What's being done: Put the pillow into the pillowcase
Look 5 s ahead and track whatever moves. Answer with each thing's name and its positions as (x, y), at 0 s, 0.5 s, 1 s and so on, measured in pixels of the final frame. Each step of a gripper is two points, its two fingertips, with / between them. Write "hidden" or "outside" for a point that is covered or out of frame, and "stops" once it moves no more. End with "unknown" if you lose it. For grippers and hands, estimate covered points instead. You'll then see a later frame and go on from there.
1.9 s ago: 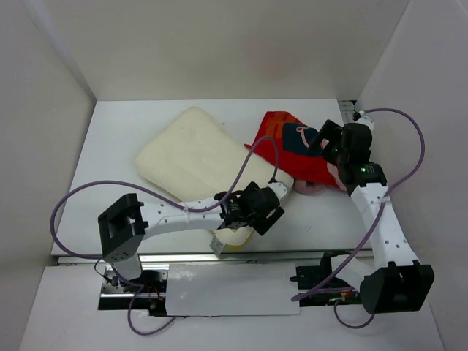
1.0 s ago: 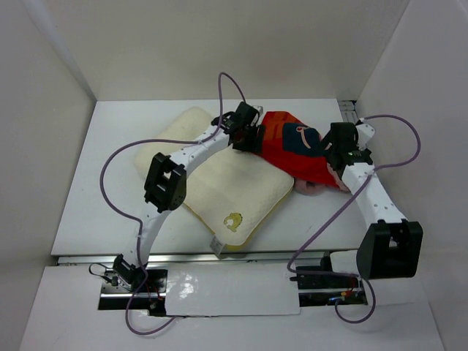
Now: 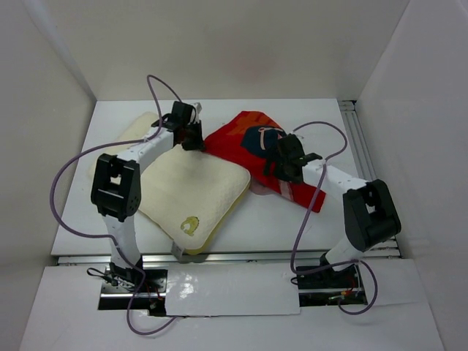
red and mauve patterned pillowcase: (263, 156) (261, 154) (261, 153) (262, 153) (253, 155) (250, 156) (255, 144) (271, 105) (280, 97) (267, 142) (310, 85)
robot's left gripper: (204, 149)/(204, 149) (217, 145)/(217, 145) (218, 137)/(218, 137) (219, 115)/(219, 115) (212, 105)/(212, 105) (212, 115)/(212, 115) (210, 115)/(210, 115) (182, 65)/(182, 65) (119, 31)/(119, 31) (211, 46)/(211, 46) (224, 36)/(224, 36)
robot's right gripper: (267, 173)/(288, 179) (301, 189)/(320, 202) (304, 192)/(319, 204) (317, 155)/(317, 155) (300, 164)/(320, 174) (281, 196)/(304, 201) (295, 189)/(295, 189) (372, 57)/(372, 57) (467, 12)/(467, 12) (348, 26)/(348, 26) outside

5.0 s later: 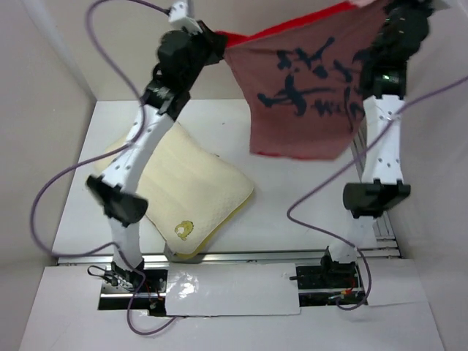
red and mauve patterned pillowcase: (311, 85) (287, 125) (277, 161) (278, 166) (275, 159) (248, 128) (207, 173) (206, 179) (204, 177) (208, 168) (216, 164)
robot's left gripper: (224, 35)/(224, 35) (229, 124)/(229, 124) (249, 234)/(249, 234) (254, 246)/(254, 246) (262, 212)/(262, 212) (207, 86)/(207, 86) (160, 64)/(160, 64) (190, 83)/(190, 83) (162, 92)/(162, 92) (154, 101)/(154, 101) (160, 108)/(160, 108)
robot's right gripper: outside (396, 83)/(396, 83) (365, 168)/(365, 168) (379, 170)/(379, 171) (384, 157)/(384, 157) outside (379, 55)/(400, 55) (220, 184)/(235, 170) (213, 208)/(228, 194) (228, 189)/(228, 189) (255, 158)/(274, 154)

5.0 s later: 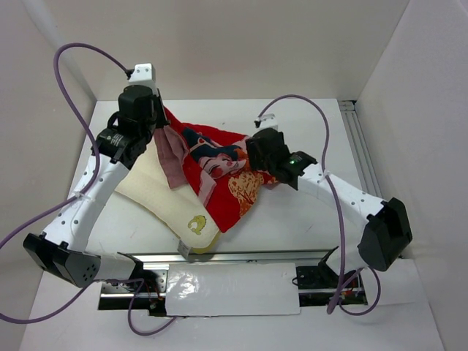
red and mauve patterned pillowcase: (217, 165) (219, 166) (219, 159) (223, 137) (250, 119) (271, 105) (267, 111) (276, 99) (257, 102) (278, 103) (284, 135)
robot's left gripper: (161, 108)/(161, 108) (163, 110)/(163, 110) (163, 112)/(163, 112) (159, 73)/(159, 73) (130, 29)/(130, 29) (107, 13)/(107, 13) outside outside (90, 22)/(90, 22) (130, 6)/(130, 6) (215, 35)/(215, 35)
robot's right gripper: (253, 160)/(272, 156) (208, 216)/(224, 197) (232, 196)/(232, 196) (298, 87)/(298, 87) outside outside outside outside outside outside (372, 16)/(372, 16)

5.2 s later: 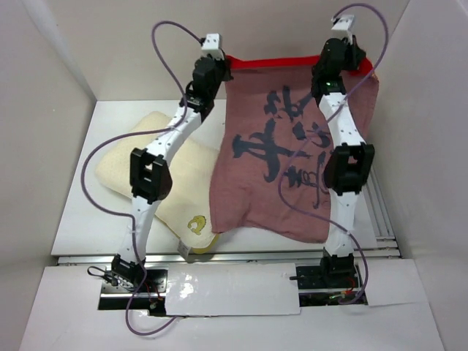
cream pillow: (176, 180) (176, 180) (176, 180) (176, 180) (176, 180) (176, 180) (176, 180) (176, 180) (176, 180) (162, 176) (145, 171)
red and mauve patterned pillowcase: (287, 146) (302, 143) (298, 150) (298, 153) (298, 155) stops
robot's left gripper: (227, 59)/(227, 59) (224, 77)/(224, 77) (222, 80)/(222, 80) (208, 94)/(224, 87) (208, 74)/(232, 71) (194, 90)/(219, 86) (185, 88)/(211, 84) (209, 119)/(236, 119) (230, 196)/(245, 198) (168, 208)/(170, 207) (194, 173)/(219, 166)
robot's right gripper: (364, 51)/(364, 51) (336, 67)/(336, 67) (325, 90)/(325, 90) (334, 91)/(354, 94) (296, 91)/(318, 87) (353, 86)/(377, 91) (370, 102)/(396, 110) (370, 95)/(401, 99) (319, 92)/(345, 97) (291, 127)/(314, 132) (306, 142)/(326, 154)

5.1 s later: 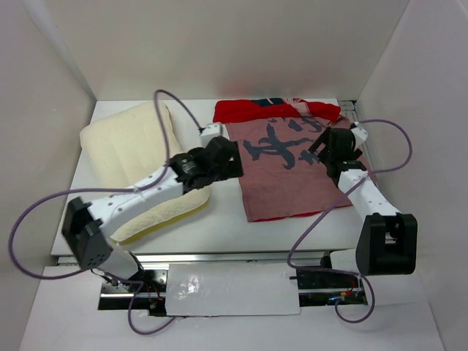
red and mauve patterned pillowcase: (295, 157) (295, 157) (287, 153) (272, 151) (262, 151) stops
robot's left gripper: (213, 172)/(239, 168) (239, 197)/(261, 199) (253, 191)/(253, 191) (202, 158)/(202, 158) (196, 150)/(218, 144) (198, 189)/(211, 186) (204, 191)/(216, 189) (204, 192)/(216, 189) (206, 191)/(219, 190) (216, 194)/(230, 194) (226, 201)/(240, 203)
robot's right gripper: (316, 147)/(335, 161) (323, 169)/(338, 187) (300, 187)/(317, 202) (242, 201)/(265, 204) (263, 192)/(284, 194) (249, 200)/(257, 196) (240, 199)/(246, 194) (241, 198)/(242, 197) (240, 191)/(240, 191) (239, 200)/(239, 199) (239, 204)/(242, 203)

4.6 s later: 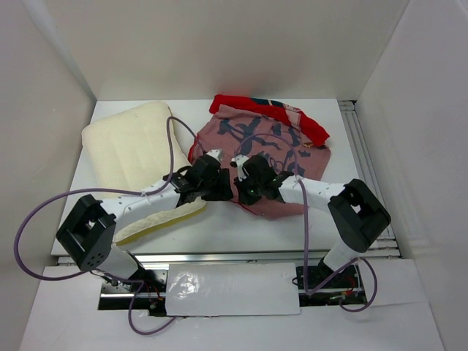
robot's left gripper: (219, 195)/(233, 196) (226, 202)/(239, 203) (224, 202)/(237, 202) (217, 205)/(230, 206) (224, 207)/(237, 206) (235, 205)/(245, 206) (240, 202)/(248, 203) (247, 198)/(249, 199) (248, 198)/(248, 198) (239, 202)/(239, 202) (239, 201)/(239, 201)
robot's right gripper: (239, 201)/(240, 201) (239, 205)/(242, 203) (241, 209)/(246, 206) (242, 206)/(242, 206) (241, 196)/(241, 196) (240, 194)/(240, 194) (242, 191)/(242, 191) (242, 191)/(242, 191) (243, 190)/(243, 190) (257, 174)/(257, 174) (265, 169)/(265, 169)

